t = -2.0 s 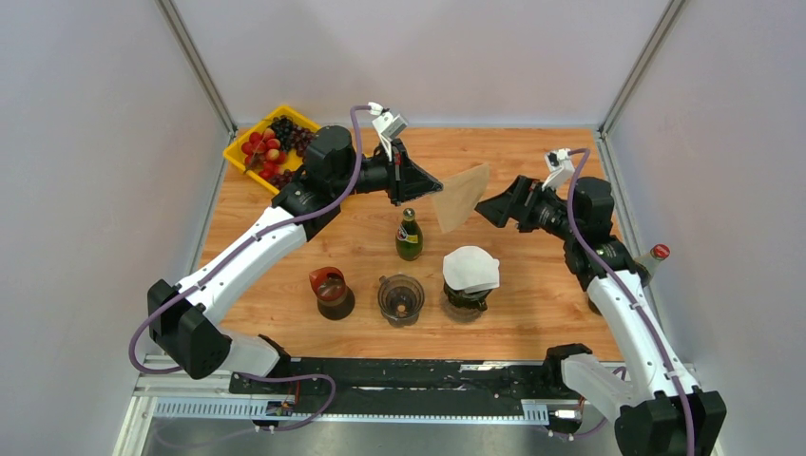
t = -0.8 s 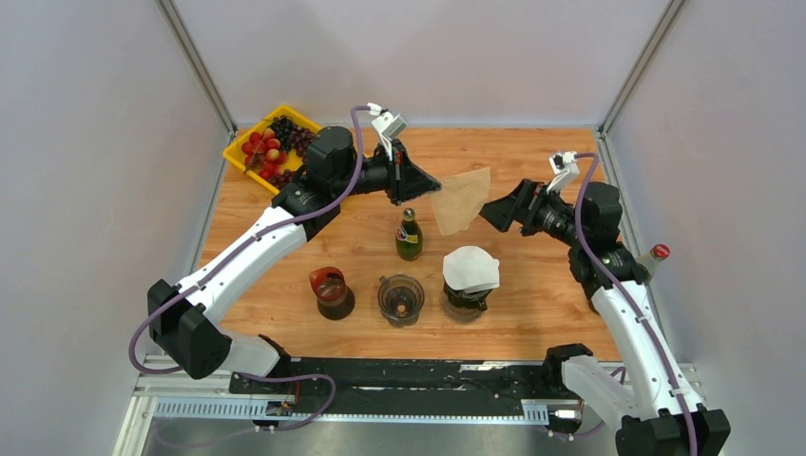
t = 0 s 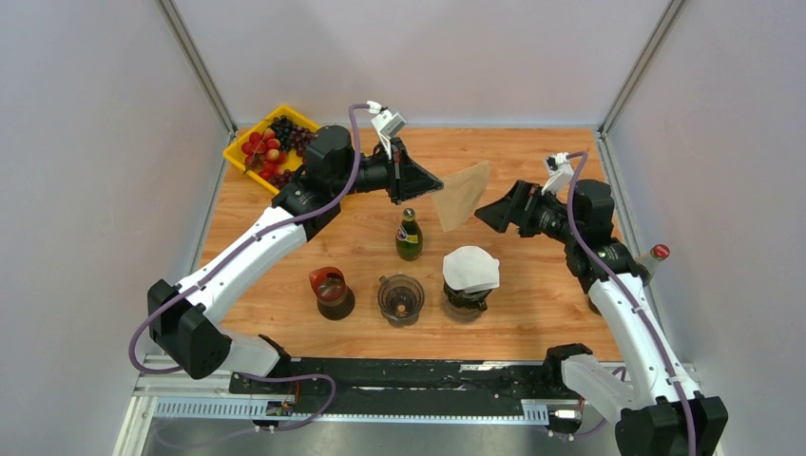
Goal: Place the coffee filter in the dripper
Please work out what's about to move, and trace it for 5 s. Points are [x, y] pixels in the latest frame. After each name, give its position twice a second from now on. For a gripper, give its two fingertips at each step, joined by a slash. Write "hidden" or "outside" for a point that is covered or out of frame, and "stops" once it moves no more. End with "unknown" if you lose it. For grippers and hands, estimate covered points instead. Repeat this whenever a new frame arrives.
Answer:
brown paper coffee filter: [460, 195] [464, 198] [465, 203] [466, 211] [468, 211] [477, 202] [472, 199] [471, 197] [467, 195] [464, 199] [459, 199]
robot's left gripper: [443, 184]/[443, 184] [444, 185]/[444, 185] [445, 186]/[445, 186] [450, 192]/[450, 192] [451, 192]/[451, 192] [427, 173]/[451, 194] [442, 180]/[472, 207] [434, 175]/[467, 200] [421, 165]/[457, 186] [422, 168]/[457, 189] [435, 181]/[441, 185]
robot's right gripper: [477, 211]/[501, 212] [477, 208]/[500, 207] [476, 207]/[497, 204] [471, 196]/[483, 189] [465, 197]/[466, 196] [476, 189]/[476, 189] [469, 194]/[469, 194] [469, 192]/[469, 192] [461, 194]/[461, 194] stops

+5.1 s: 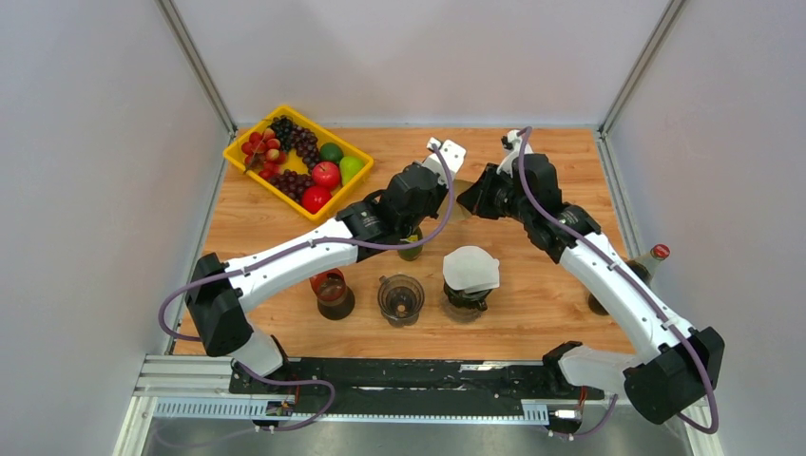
brown paper coffee filter: [458, 199] [455, 201] [443, 201] [419, 199] [379, 194] [318, 195] [297, 208] [296, 212] [293, 213] [285, 215] [280, 217]
clear smoky dripper: [401, 300] [401, 300] [401, 300] [401, 300] [401, 300] [401, 300] [400, 298] [393, 285] [368, 265] [332, 260] [325, 265]
robot's left gripper: [435, 181]/[438, 183] [435, 182]/[437, 183] [429, 188]/[429, 188] [406, 180]/[406, 180] [374, 178]/[374, 178] [282, 191]/[282, 191] [276, 201]/[276, 201] [273, 205]/[273, 205] [272, 204]/[272, 204] [264, 209]/[264, 209] [256, 210]/[256, 210]
robot's right gripper: [460, 198]/[460, 198] [463, 196]/[464, 197] [449, 202]/[469, 200] [460, 199]/[493, 196] [436, 216]/[467, 204] [381, 294]/[401, 265] [385, 323]/[394, 301] [392, 304]/[392, 303] [357, 277]/[357, 276] [327, 282]/[327, 282] [325, 286]/[324, 284]

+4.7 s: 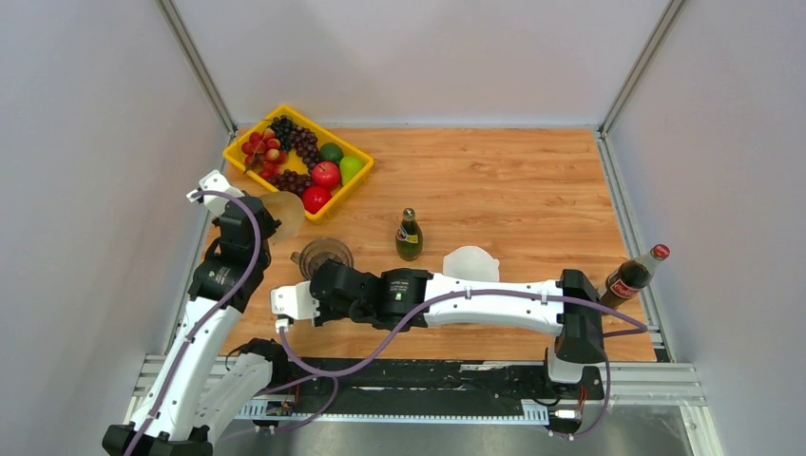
brown paper coffee filter: [280, 217] [280, 217] [281, 217] [288, 216] [309, 229] [321, 254] [318, 256] [313, 254] [321, 260] stops
robot's left gripper: [257, 209]/[257, 209] [257, 210]/[257, 210] [258, 210]/[258, 210] [265, 208]/[265, 208] [298, 205]/[298, 205] [321, 260]/[321, 260] [306, 262]/[318, 260] [283, 257]/[314, 250] [276, 253]/[308, 246] stops
robot's right gripper: [326, 285]/[326, 284] [324, 288]/[324, 285] [323, 293]/[320, 273] [344, 272]/[356, 226] [395, 214]/[429, 184] [395, 223]/[427, 192] [394, 225]/[425, 194] [386, 237]/[413, 202] [376, 237]/[402, 203] [336, 253]/[359, 221] [334, 256]/[358, 223]

